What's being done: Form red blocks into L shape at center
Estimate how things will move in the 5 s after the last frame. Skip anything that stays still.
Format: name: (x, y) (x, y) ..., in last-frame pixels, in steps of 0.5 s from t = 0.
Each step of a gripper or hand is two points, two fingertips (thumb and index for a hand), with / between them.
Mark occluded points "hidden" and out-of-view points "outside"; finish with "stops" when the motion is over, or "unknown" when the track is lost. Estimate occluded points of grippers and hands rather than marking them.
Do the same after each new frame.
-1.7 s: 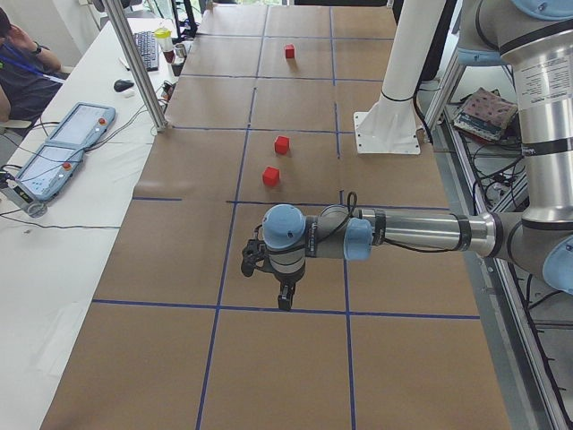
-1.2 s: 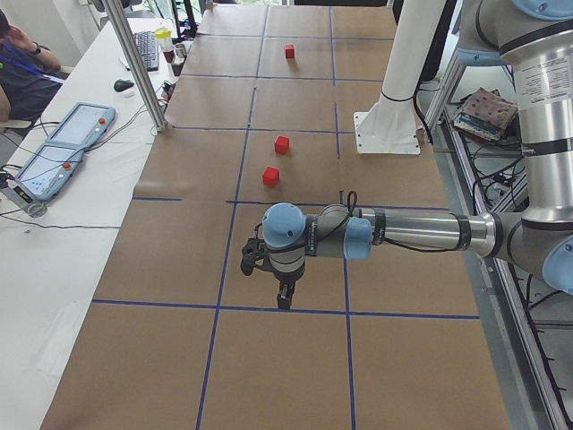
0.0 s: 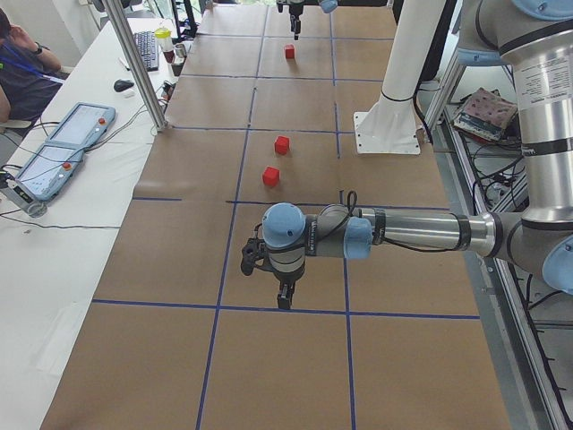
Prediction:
red cube: (289, 52) (289, 52) (289, 52) (287, 53) (284, 55) (283, 85) (286, 105) (290, 118) (292, 124) stops
person's hand with wristwatch: (12, 28)/(8, 26) (12, 27)/(8, 26) (12, 27)/(8, 25) (11, 29)/(7, 27) (9, 32)/(5, 31) (9, 33)/(4, 33) (9, 35)/(4, 36) (10, 38)/(4, 42) (10, 38)/(4, 42) (10, 36)/(3, 40) (9, 35)/(2, 37)
robot's right gripper: (297, 44)/(294, 36) (294, 53)/(291, 45) (293, 59)/(290, 51) (292, 59)/(289, 53) (287, 62)/(285, 57) (282, 92)/(282, 87) (288, 121)/(289, 114) (292, 130)/(294, 124) (293, 133)/(295, 126) stops

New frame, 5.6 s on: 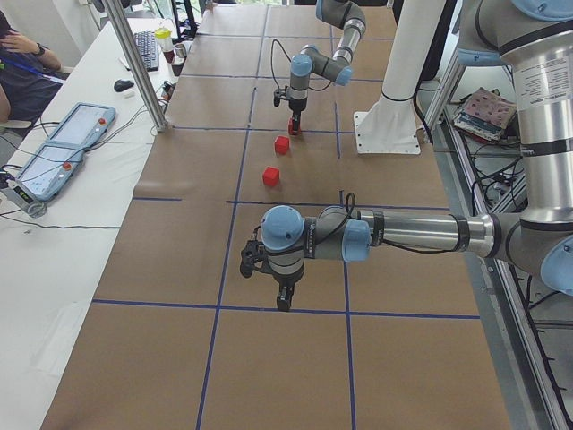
robot's left gripper: (287, 305)/(293, 273) (287, 304)/(293, 273) (286, 303)/(292, 272) (285, 302)/(291, 271) (280, 297)/(288, 266) (250, 272)/(263, 244) (242, 244)/(258, 219) (248, 190)/(263, 169) (268, 150)/(278, 132) (279, 143)/(286, 127) (278, 146)/(283, 132)
robot's right gripper: (295, 136)/(296, 126) (294, 134)/(295, 122) (292, 124)/(294, 112) (285, 114)/(287, 102) (265, 86)/(266, 76) (262, 45)/(259, 36) (293, 10)/(288, 3) outside outside stops

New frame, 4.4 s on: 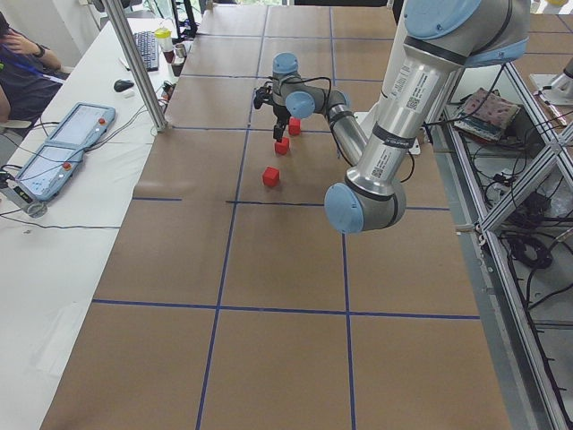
red cube: (282, 145) (282, 145) (282, 145) (282, 145) (282, 143) (281, 136) (280, 129) (280, 124) (282, 125) stops
robot's left gripper: (279, 143)/(286, 126) (279, 146)/(283, 131) (279, 149)/(284, 135) (279, 152)/(284, 138) (279, 151)/(282, 143) (279, 142)/(280, 134) (276, 130)/(276, 123) (281, 131)/(281, 124) stops

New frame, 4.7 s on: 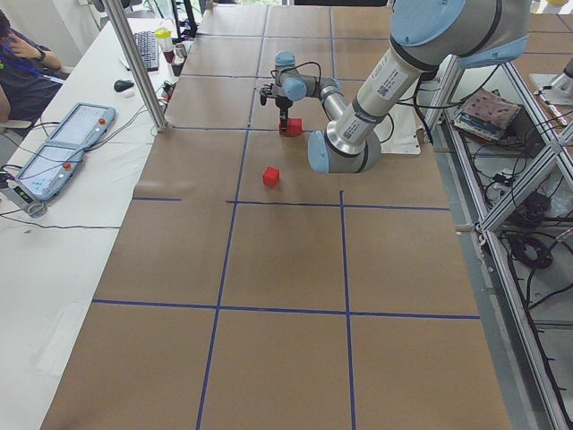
person's hand with wristwatch: (11, 36)/(5, 39) (19, 39)/(15, 43) (27, 43)/(25, 47) (33, 43)/(31, 46) (32, 33)/(31, 34) (32, 24)/(30, 21) (32, 17)/(30, 11) (32, 15)/(30, 10) (33, 14)/(30, 8) (22, 23)/(18, 21) (8, 36)/(1, 38)
robot's left gripper: (283, 132)/(284, 125) (284, 133)/(285, 125) (284, 133)/(284, 125) (284, 133)/(284, 126) (284, 134)/(284, 126) (283, 133)/(284, 120) (273, 124)/(274, 110) (260, 144)/(266, 128) (257, 166)/(265, 150) (259, 175)/(267, 159) (262, 177)/(269, 161)

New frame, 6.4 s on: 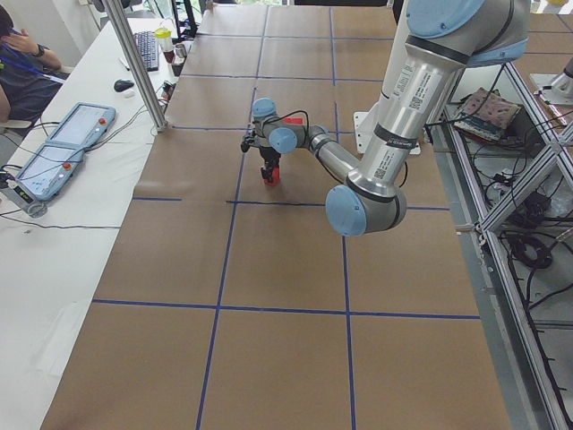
red cube: (271, 176) (269, 167) (268, 156) (269, 139) (272, 131) (277, 129) (280, 131) (283, 132) stops
person's hand with wristwatch: (12, 33)/(3, 36) (13, 33)/(5, 35) (13, 32)/(7, 35) (13, 32)/(6, 35) (13, 32)/(5, 35) (14, 33)/(7, 36) (21, 37)/(14, 38) (28, 41)/(22, 40) (34, 43)/(28, 41) (36, 38)/(31, 36) (38, 33)/(33, 31)
robot's left gripper: (270, 183)/(277, 170) (269, 178)/(273, 169) (268, 163)/(268, 154) (275, 142)/(265, 136) (276, 133)/(264, 131) (286, 133)/(274, 133) (291, 135)/(279, 134) stops

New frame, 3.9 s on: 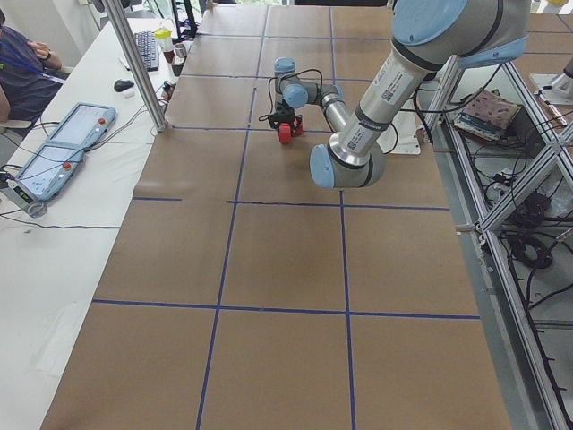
person's hand with wristwatch: (33, 44)/(28, 42) (35, 39)/(30, 37) (37, 35)/(32, 32) (38, 30)/(34, 27) (38, 25)/(33, 22) (38, 26)/(33, 22) (36, 23)/(31, 19) (34, 19)/(29, 15) (22, 21)/(18, 16) (10, 22)/(6, 18) (4, 23)/(1, 19)
robot's left gripper: (291, 137)/(279, 136) (290, 136)/(278, 136) (290, 136)/(278, 136) (289, 138)/(278, 137) (290, 137)/(278, 137) (293, 136)/(274, 134) (293, 132)/(273, 130) (297, 127)/(277, 123) (289, 136)/(272, 125) (280, 164)/(274, 146) (260, 205)/(268, 184)

